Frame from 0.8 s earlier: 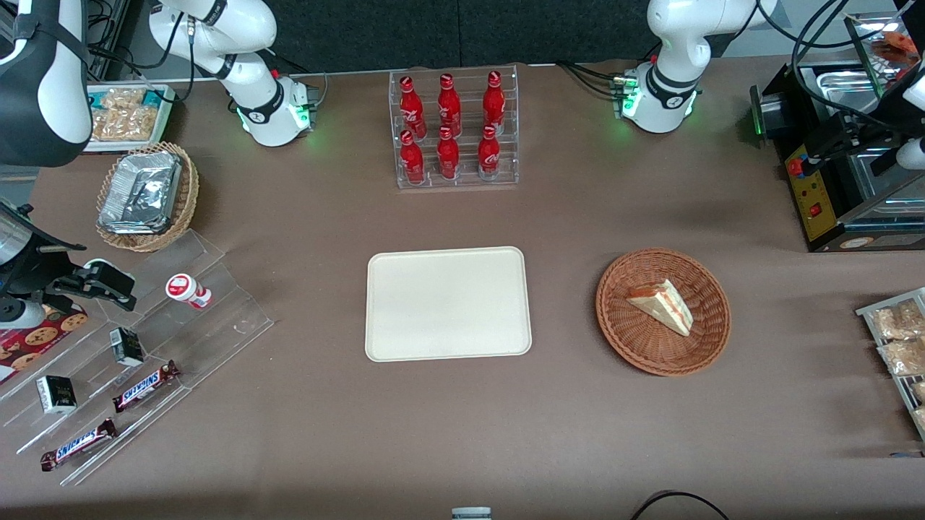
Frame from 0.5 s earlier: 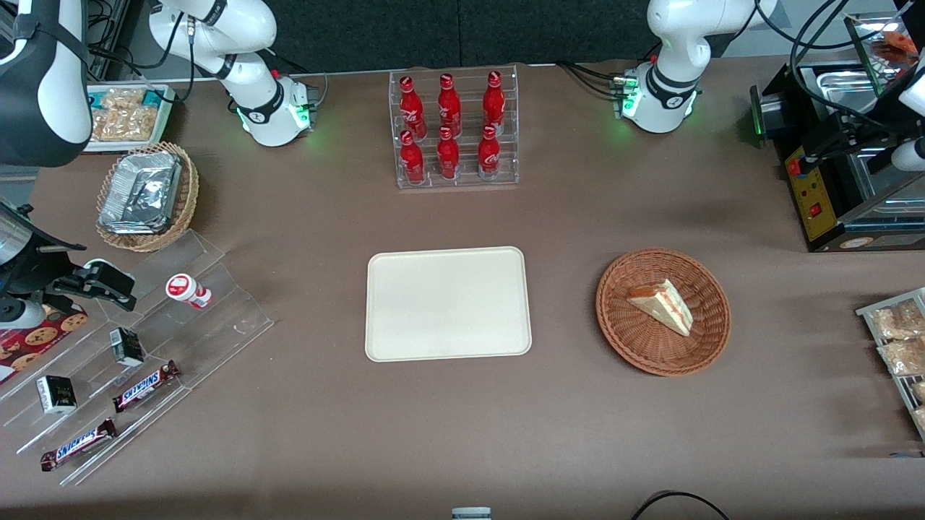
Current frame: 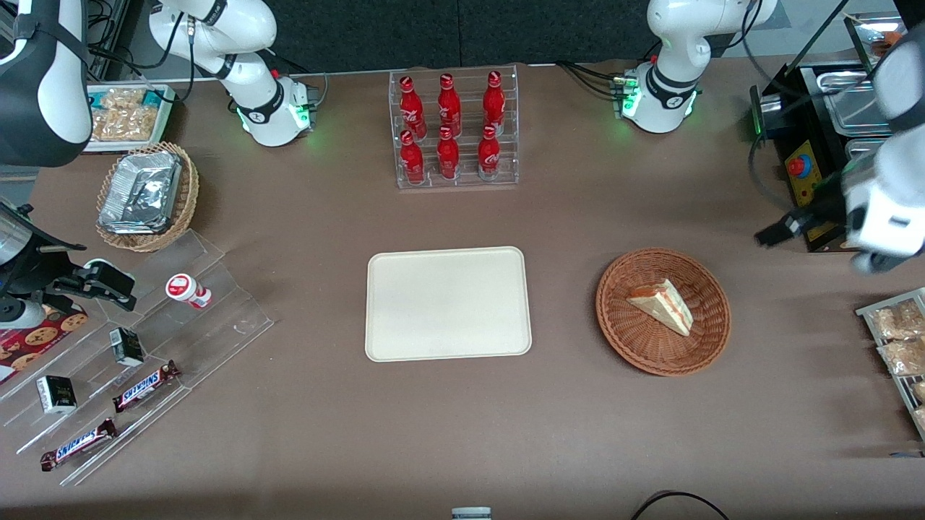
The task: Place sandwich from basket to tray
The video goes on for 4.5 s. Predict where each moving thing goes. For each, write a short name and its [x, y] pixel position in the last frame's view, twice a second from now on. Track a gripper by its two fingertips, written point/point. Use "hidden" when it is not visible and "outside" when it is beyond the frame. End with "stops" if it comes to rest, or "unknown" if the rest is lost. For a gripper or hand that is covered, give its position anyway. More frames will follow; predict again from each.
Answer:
triangular sandwich: [662, 306] [662, 306] [662, 306] [662, 309] [636, 307] [556, 306] [472, 302] hidden hidden [451, 303]
gripper: [762, 235]/[805, 210] [689, 287]/[715, 257] [662, 312]/[678, 280] [654, 314]/[663, 294] [648, 312]/[655, 302] [545, 291]/[553, 287] [455, 281]/[462, 280] [451, 292]/[458, 291] [442, 301]/[468, 296] [509, 324]/[553, 314]

